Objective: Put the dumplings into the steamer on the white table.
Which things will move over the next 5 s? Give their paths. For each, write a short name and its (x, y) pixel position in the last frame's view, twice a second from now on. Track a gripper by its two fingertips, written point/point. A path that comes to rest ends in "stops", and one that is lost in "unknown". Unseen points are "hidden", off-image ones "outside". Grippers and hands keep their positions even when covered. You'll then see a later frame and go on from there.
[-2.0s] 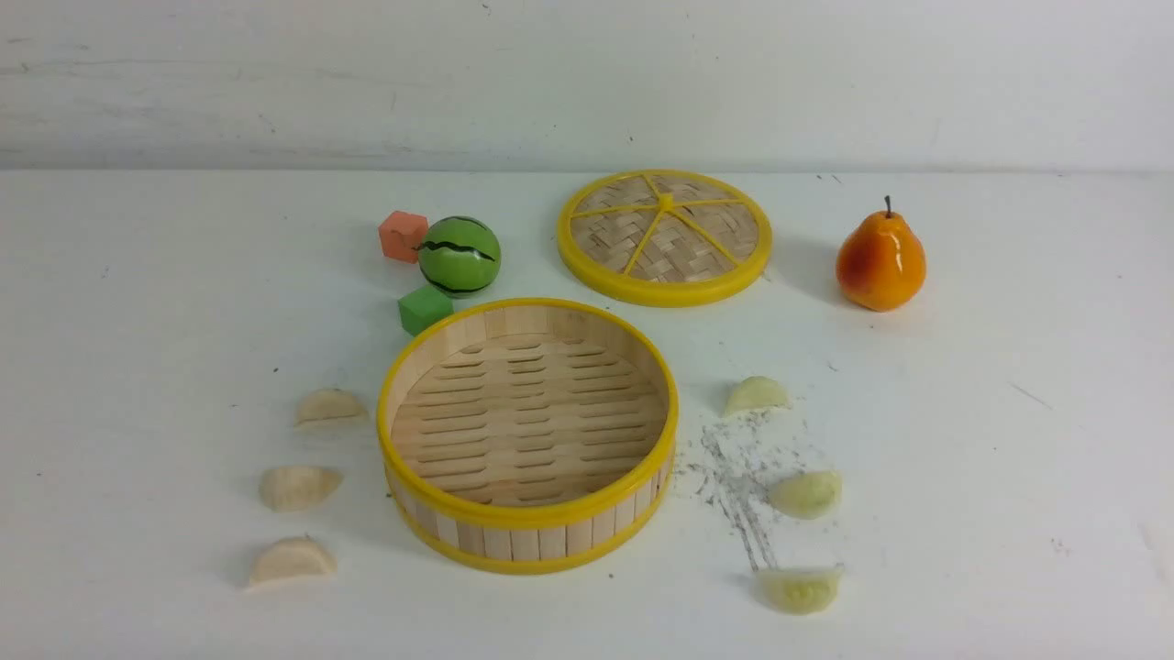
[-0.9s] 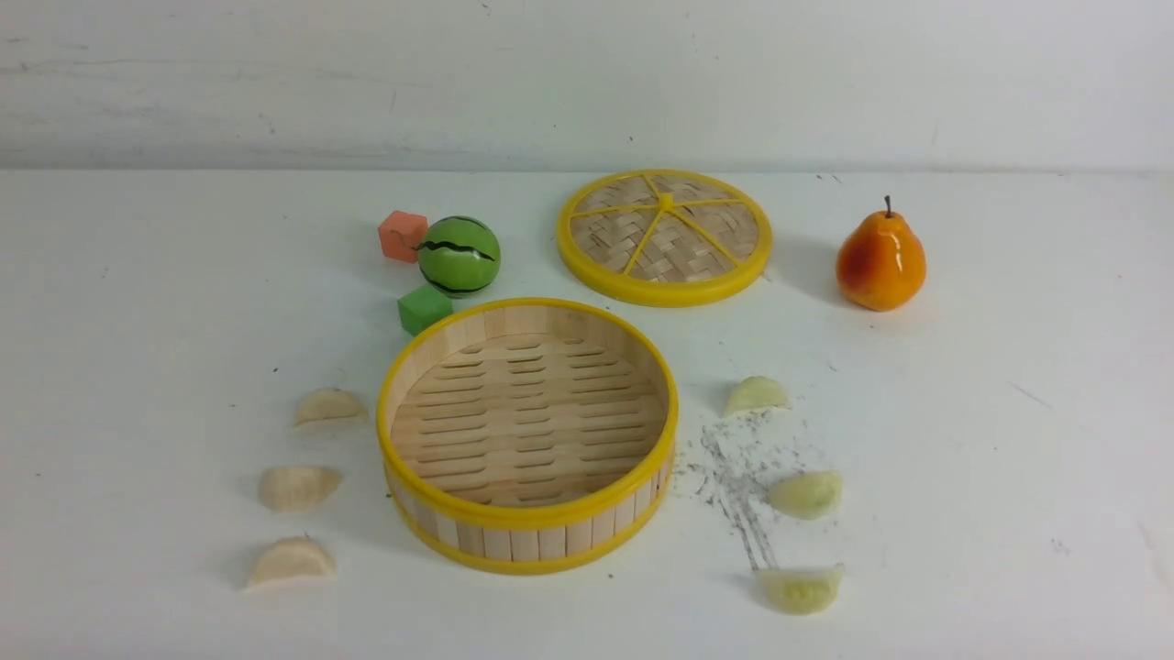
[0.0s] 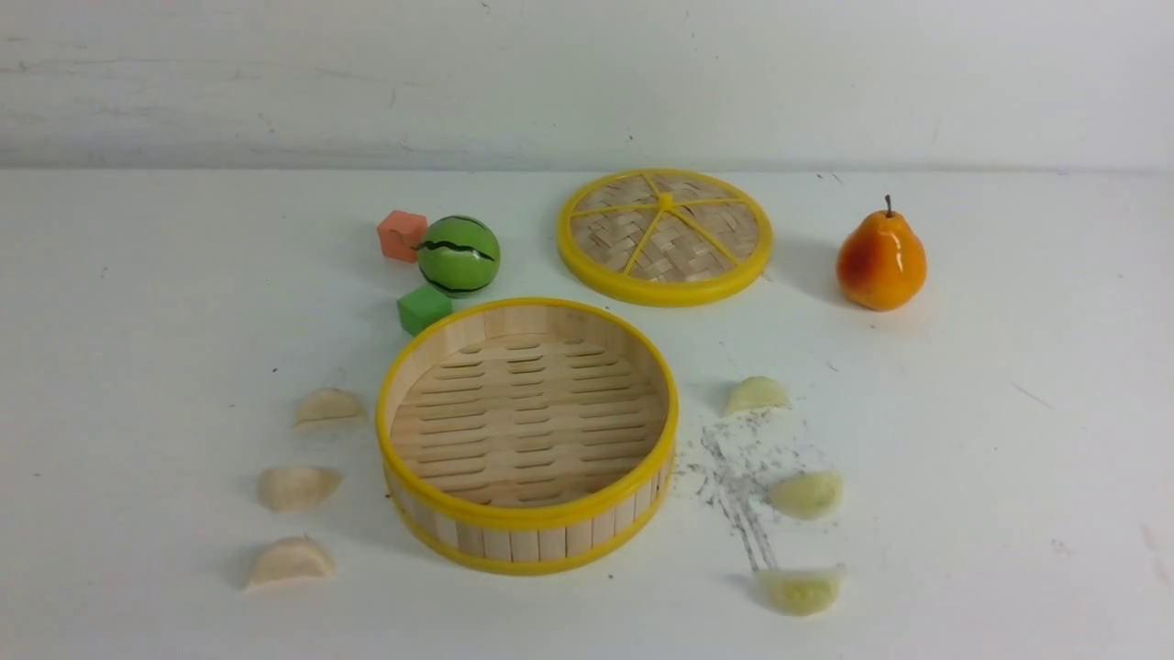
white dumpling: (290, 563) (290, 563) (290, 563) (290, 563) (295, 571) (296, 592) (290, 608) (372, 445) (453, 357) (486, 385) (486, 385)
robot's left gripper: outside outside (245, 578)/(256, 577) (270, 549)/(337, 582) (306, 564)/(357, 561) (277, 593)/(348, 589) (288, 589)/(324, 597) (356, 434)/(390, 432) (471, 379)/(500, 375) (431, 339)/(493, 338) (293, 421)/(337, 457)
robot's right gripper: outside outside (1113, 649)/(1116, 648) (1087, 642)/(1089, 640) (1073, 632)/(1076, 630) (1064, 641)/(1066, 640) (1061, 640)/(1064, 638) (1061, 635)/(1065, 633) (1062, 631)/(1067, 628) outside/(1067, 658) outside

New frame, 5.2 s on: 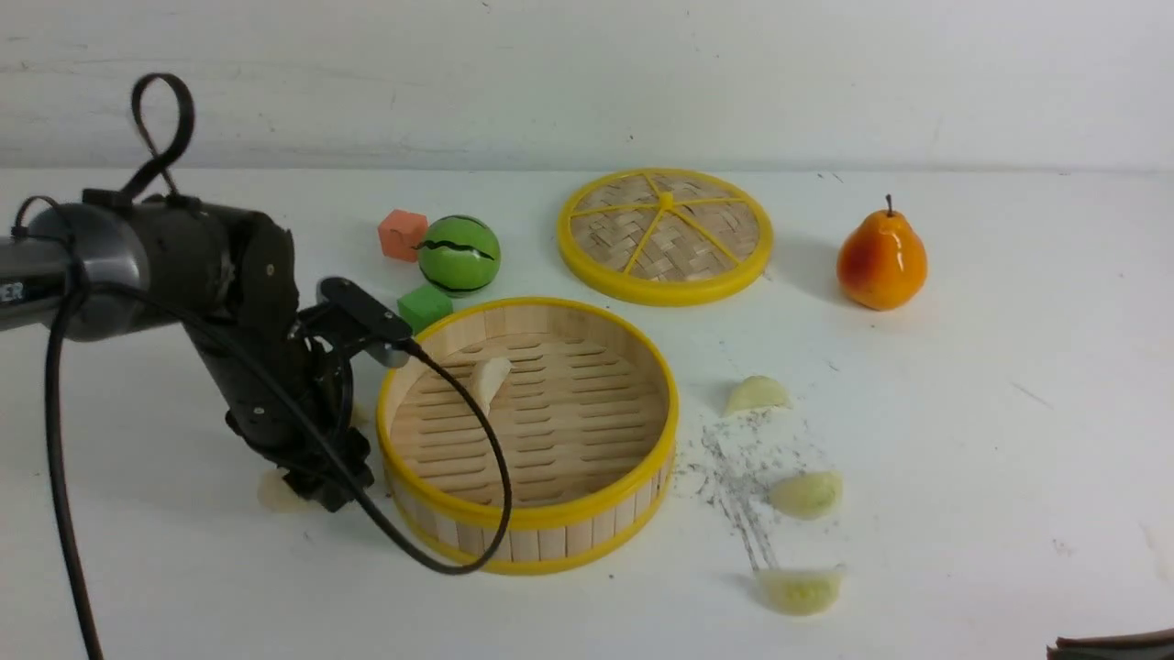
white dumpling: (295, 488) (270, 539) (290, 424) (558, 346) (554, 366) (550, 385) stops
robot's left gripper: (311, 462)/(350, 499) (300, 507)/(318, 513) (313, 390)/(334, 393) (572, 307)/(592, 306) (562, 349)/(584, 347) (394, 228)/(450, 254) (317, 361)/(362, 378) (322, 397)/(351, 412) (314, 402)/(349, 402) (313, 335)/(313, 335) (302, 395)/(340, 397)
robot's right gripper: outside outside outside/(1069, 658) outside/(1071, 658) outside/(1073, 658) (1066, 654)/(1075, 648) (1064, 645)/(1073, 640) (1065, 644)/(1073, 638) (1066, 641)/(1074, 635) (1066, 633)/(1076, 627) (1066, 632)/(1076, 626)

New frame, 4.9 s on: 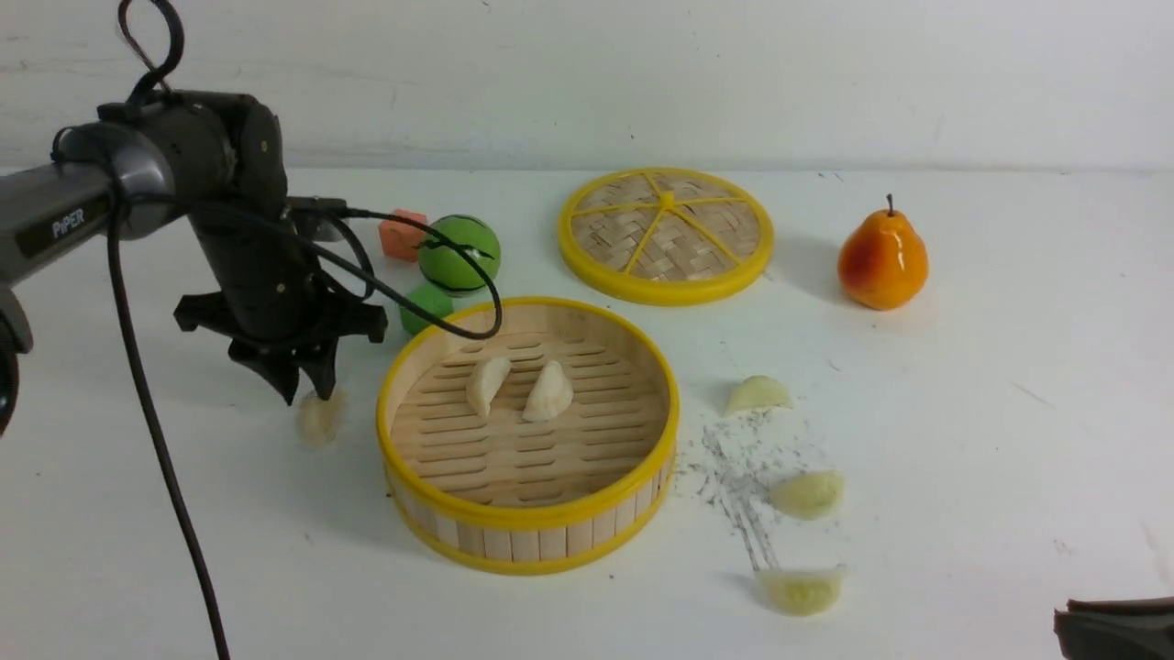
white dumpling: (323, 414) (334, 379) (565, 356) (598, 396) stops
pale green dumpling: (800, 589) (800, 589) (800, 589) (800, 589) (800, 589) (800, 589) (803, 590) (800, 537) (686, 610) stops
robot's left gripper: (303, 382)/(333, 384) (332, 378)/(363, 378) (567, 338)/(599, 338) (599, 382)/(642, 388) (514, 144)/(538, 149) (156, 217)/(156, 217) outside outside outside stops
robot's right gripper: (1066, 632)/(1076, 626) (1066, 629)/(1077, 623) (1066, 631)/(1077, 624) (1063, 648)/(1075, 641) (940, 649)/(976, 611) (795, 593)/(806, 538) (789, 595)/(792, 577) (780, 549)/(789, 539) (540, 373)/(541, 373) (650, 479)/(655, 476) (655, 576)/(720, 554)

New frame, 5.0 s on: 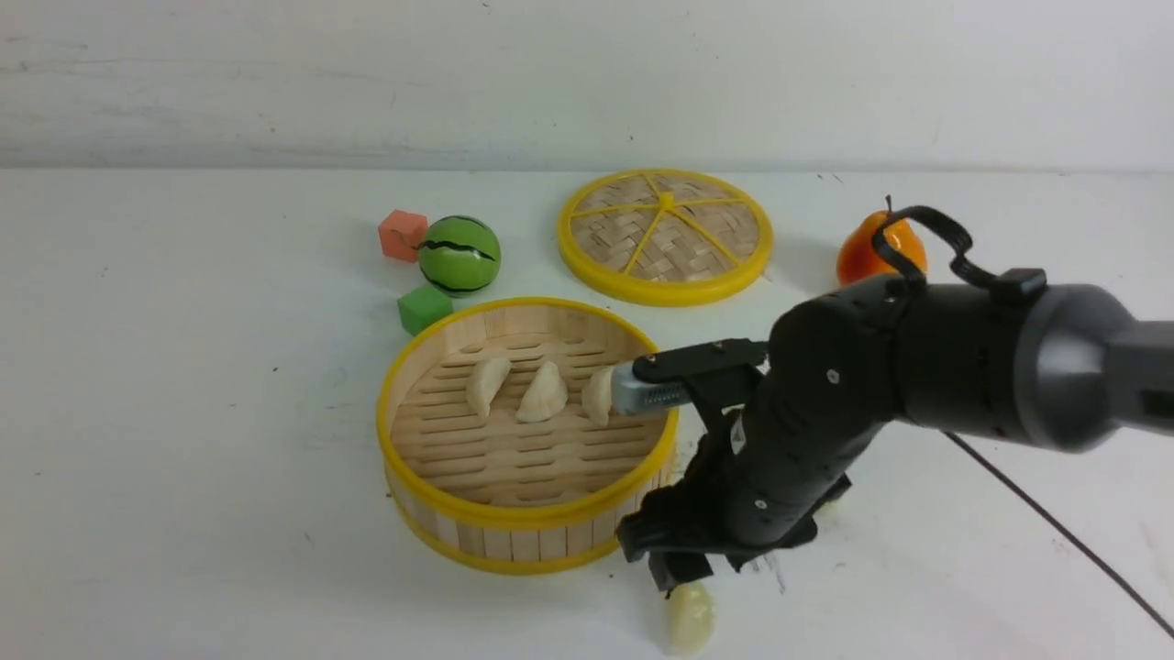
pale green dumpling: (686, 610) (674, 567) (548, 399) (477, 474) stops
pale green dumpling: (805, 493) (805, 493) (805, 493) (805, 493) (805, 493) (805, 495) (804, 498) (808, 497) (840, 469) (823, 472) (800, 435)
robot's right gripper: (659, 575)/(722, 555) (685, 603)/(725, 588) (498, 361)/(539, 354) (448, 454)/(490, 449) (525, 260)/(601, 248) (788, 455)/(861, 458) (781, 448)/(848, 465) (774, 507)/(839, 515) (809, 472)/(869, 473) (803, 505)/(848, 507) (776, 396)/(829, 412)

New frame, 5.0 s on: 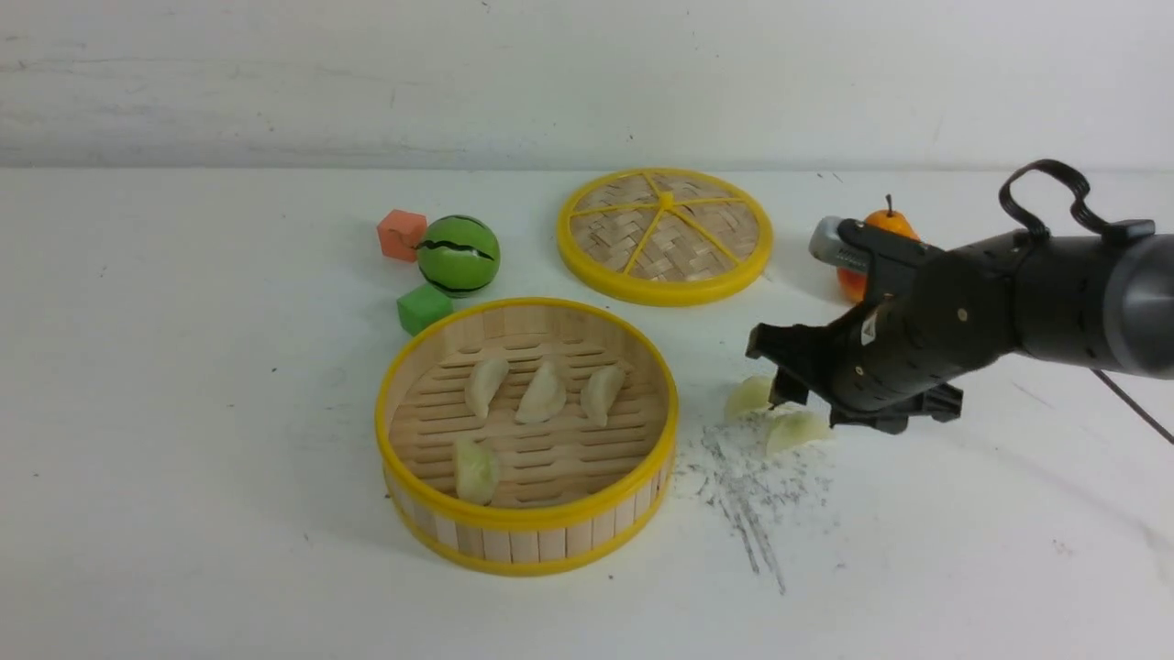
pale green dumpling: (798, 433) (801, 439) (721, 399) (618, 402) (537, 461) (521, 473) stops
robot's right gripper: (773, 394)/(828, 412) (765, 420)/(809, 436) (777, 371)/(804, 375) (508, 429)/(534, 429) (487, 445)/(540, 450) (725, 317)/(790, 322) (718, 372)/(774, 392) (731, 385)/(775, 386) (755, 328)/(801, 330) (741, 376)/(800, 389) (771, 386)/(825, 386)

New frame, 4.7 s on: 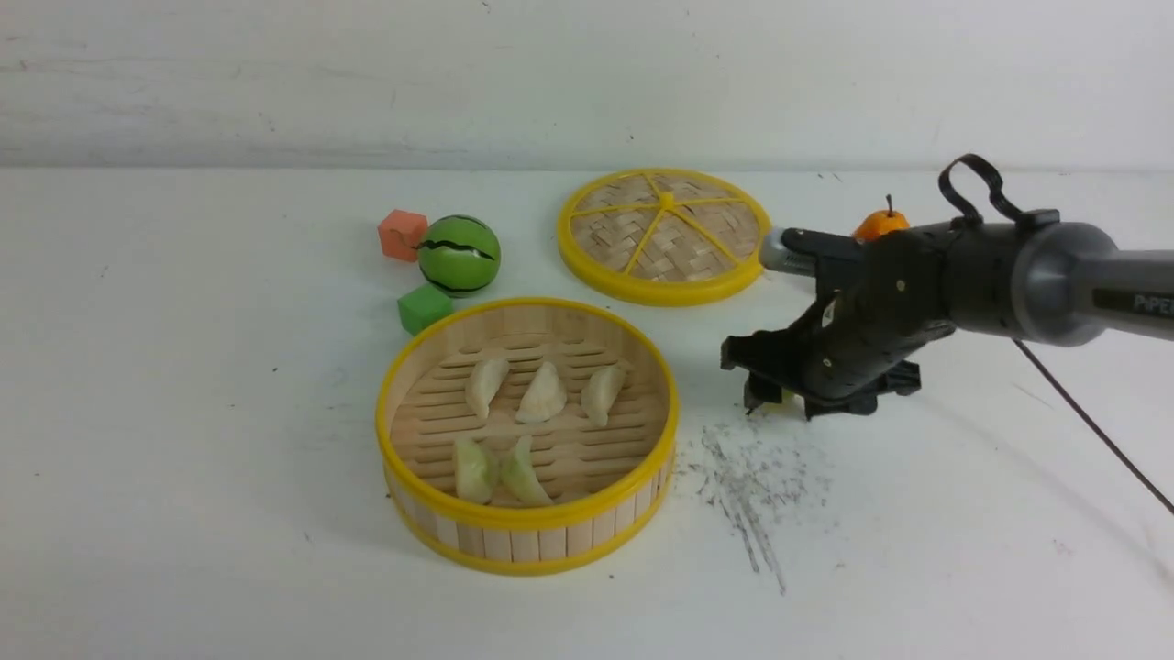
pale green dumpling: (774, 392) (763, 390) (747, 374) (742, 358) (745, 360) (704, 356) (609, 401) (574, 460) stops
robot's right gripper: (752, 401)/(806, 409) (745, 338)/(797, 342) (740, 378)/(760, 378) (776, 295)/(777, 295) (724, 335)/(771, 322) (750, 330)/(774, 324) (552, 406)/(578, 398) (550, 464)/(601, 450) (757, 239)/(791, 218) outside (1164, 585)/(1165, 585)

